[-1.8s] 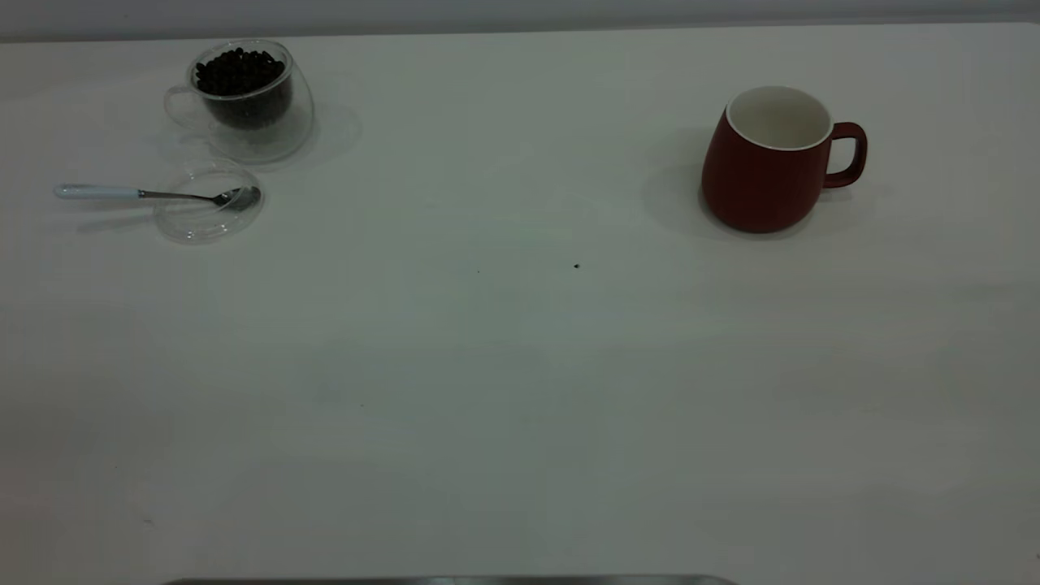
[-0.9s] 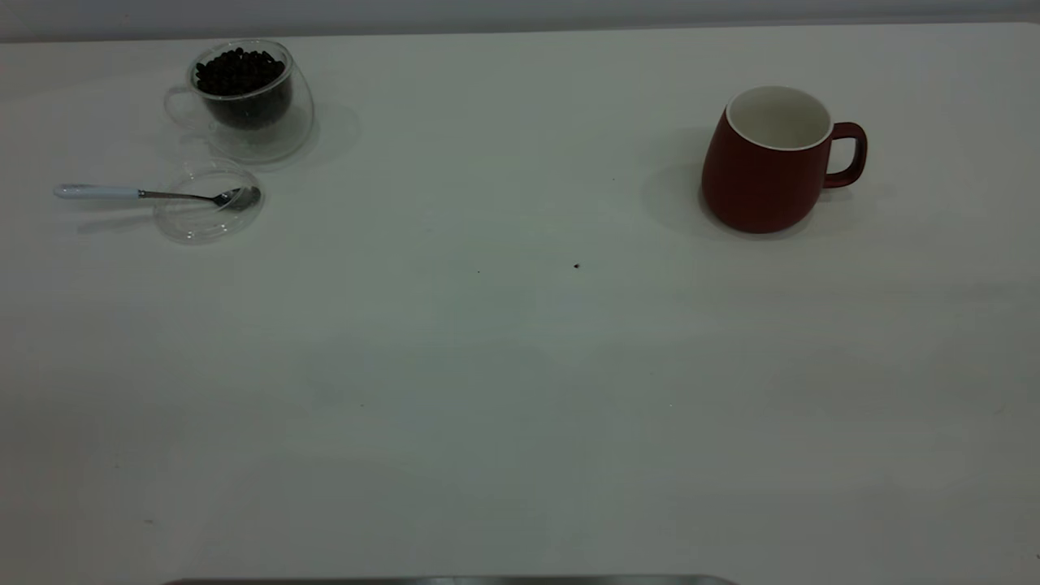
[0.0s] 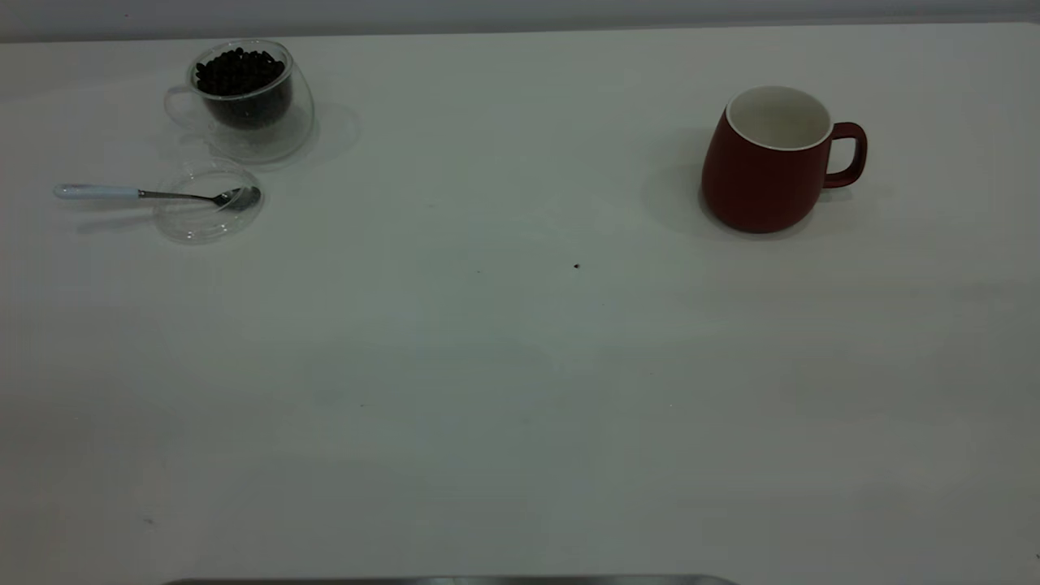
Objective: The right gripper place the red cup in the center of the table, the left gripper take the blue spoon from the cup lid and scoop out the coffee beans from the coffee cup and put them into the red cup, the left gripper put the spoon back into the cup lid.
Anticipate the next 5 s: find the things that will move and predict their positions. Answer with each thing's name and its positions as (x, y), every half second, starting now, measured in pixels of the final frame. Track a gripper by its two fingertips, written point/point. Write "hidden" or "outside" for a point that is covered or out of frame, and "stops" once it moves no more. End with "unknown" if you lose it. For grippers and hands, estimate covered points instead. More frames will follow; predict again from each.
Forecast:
red cup: (777, 159) (777, 159) (777, 159) (777, 159) (777, 159) (777, 159) (777, 159) (773, 158) (758, 158) (738, 158) (698, 164)
robot's right gripper: outside outside outside outside (978, 161)/(1012, 108) (910, 176)/(929, 126) (885, 159)/(896, 108) (843, 158)/(847, 110) (824, 160)/(827, 113) (803, 166)/(803, 118) (755, 172)/(753, 123)

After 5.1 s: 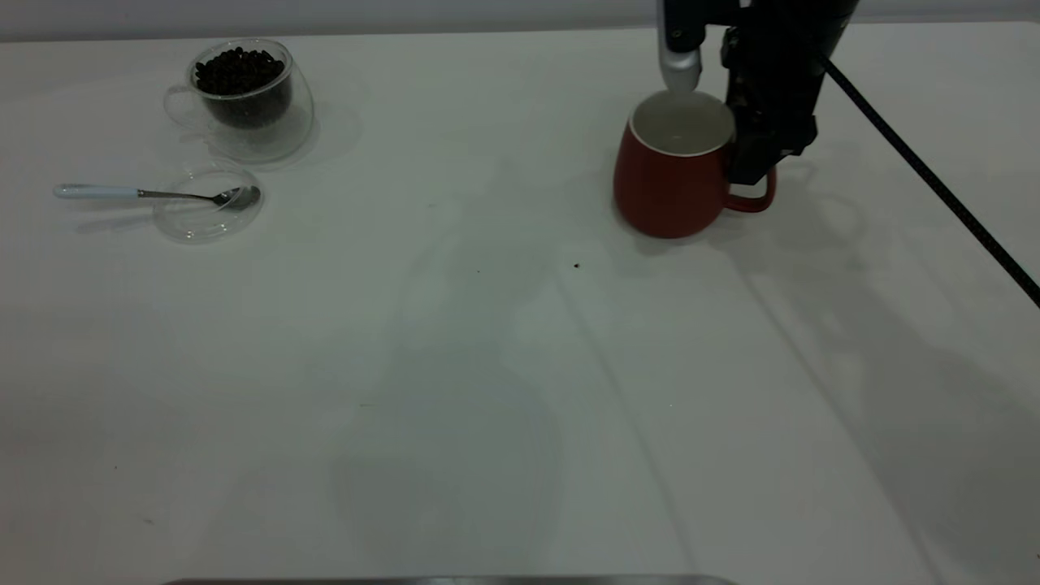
red cup: (687, 166) (645, 177) (609, 185) (587, 184) (575, 184) stops
robot's right gripper: (743, 173)/(740, 124) (702, 184)/(697, 133) (659, 189)/(657, 138) (625, 182)/(630, 131) outside outside outside outside outside outside outside

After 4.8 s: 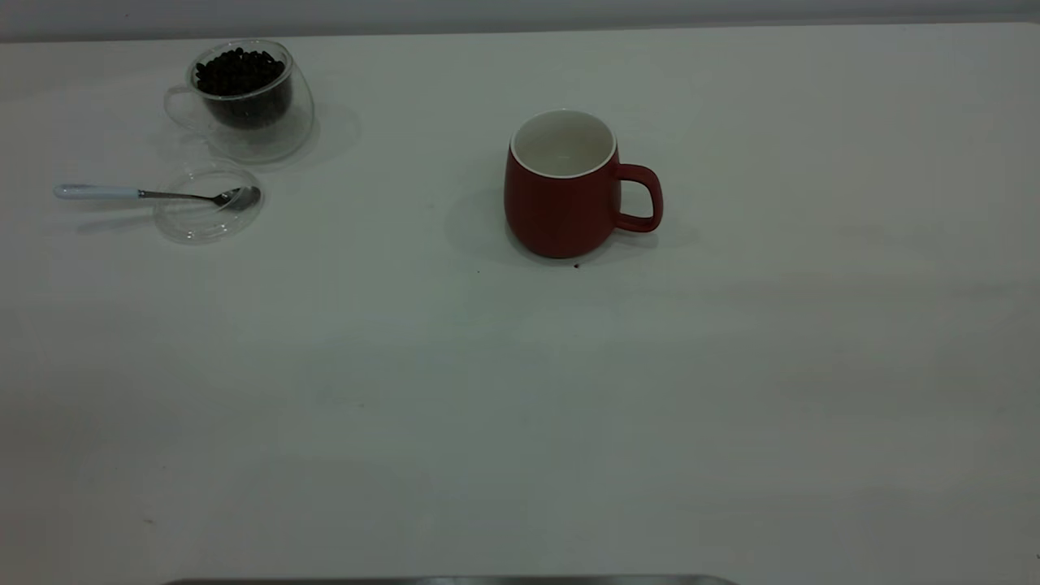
robot's left gripper: outside outside outside outside outside outside outside outside outside (39, 224)/(49, 183) (79, 200)/(88, 163)

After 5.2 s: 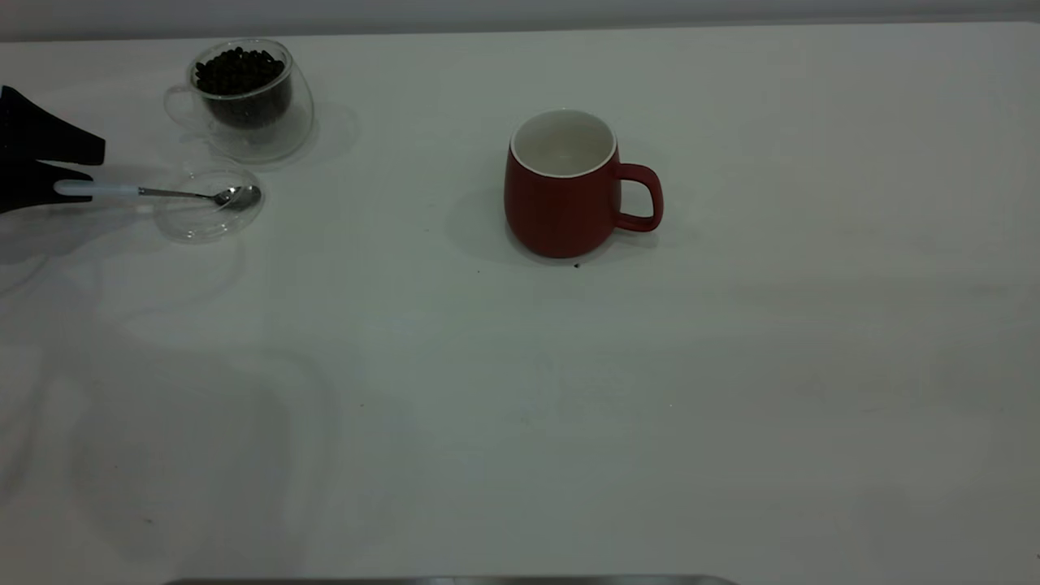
blue-handled spoon: (158, 193) (158, 195) (160, 192) (163, 188) (160, 186) (151, 183) (125, 178) (97, 139) hidden hidden (149, 17)
robot's left gripper: (86, 190)/(96, 152) (82, 224)/(95, 189) (90, 203)/(99, 171) (94, 198)/(99, 169) (95, 187)/(97, 178) (83, 185)/(85, 176) (50, 188)/(51, 179) (16, 136)/(18, 125) (33, 46)/(36, 33) outside (70, 7)/outside

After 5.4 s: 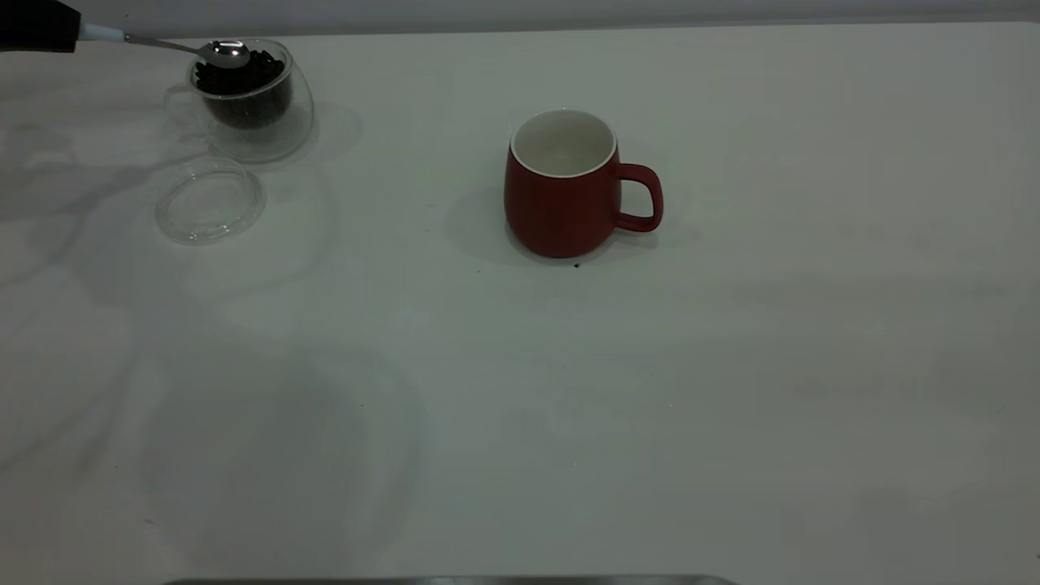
blue-handled spoon: (148, 42) (160, 44) (169, 52) (170, 67) (166, 63) (159, 49) (136, 49) (107, 50) (130, 46) (149, 35) (206, 65)
robot's left gripper: (67, 37)/(69, 29) (93, 39)/(97, 34) (103, 54)/(106, 49) (111, 72)/(114, 64) (91, 68)/(94, 57) (89, 49)/(91, 37) (47, 50)/(48, 37) (30, 52)/(30, 39) (56, 41)/(57, 29) (58, 8)/outside (120, 58)/(122, 45)

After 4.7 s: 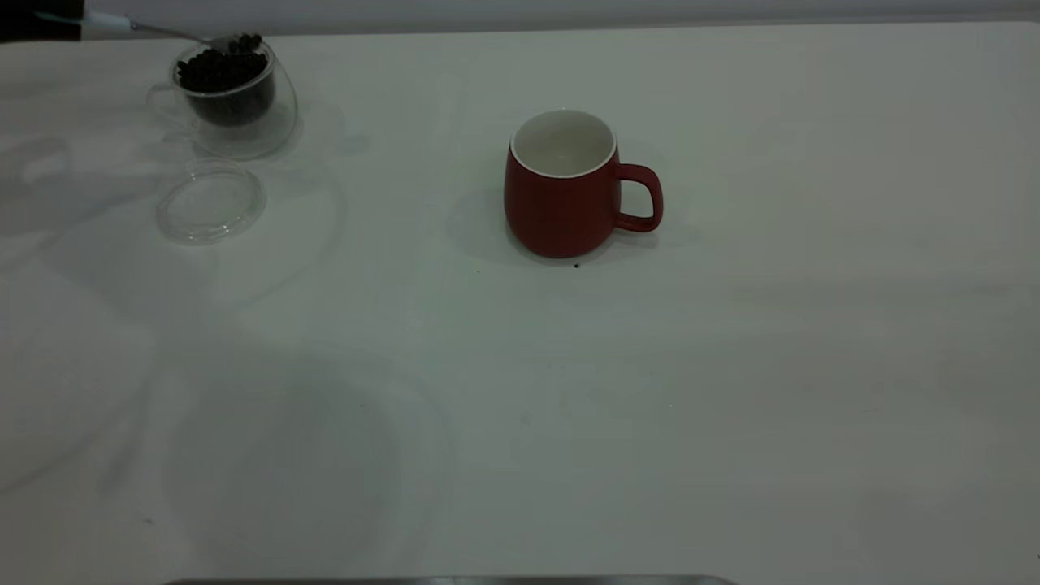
blue-handled spoon: (156, 31) (261, 64) (395, 56) (462, 49) (474, 52) (472, 63) (468, 73) (501, 83) (429, 37) (230, 59) (93, 109)
robot's left gripper: (72, 26)/(73, 13) (173, 63)/(176, 50) (309, 42)/(312, 28) (385, 41)/(388, 27) (392, 41)/(395, 30) (390, 49)/(393, 40) (390, 59)/(394, 53) (423, 65)/(426, 64) (333, 25)/(335, 16) (139, 43)/(142, 32) outside

